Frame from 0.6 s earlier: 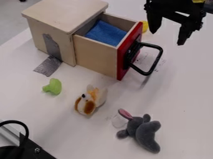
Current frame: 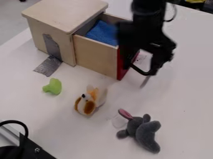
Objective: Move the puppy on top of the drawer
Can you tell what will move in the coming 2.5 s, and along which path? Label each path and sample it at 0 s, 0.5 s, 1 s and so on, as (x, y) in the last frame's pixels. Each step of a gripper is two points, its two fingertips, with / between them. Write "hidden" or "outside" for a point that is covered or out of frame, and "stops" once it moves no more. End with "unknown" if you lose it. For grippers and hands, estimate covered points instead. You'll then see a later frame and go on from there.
brown and white plush puppy: (91, 101) (91, 101) (91, 101) (91, 100) (88, 52) (68, 8)
black robot gripper: (125, 69)/(151, 75) (83, 88)/(108, 102) (73, 103)/(96, 118) (80, 104)/(97, 113) (77, 58)/(95, 64) (58, 13)/(74, 17)

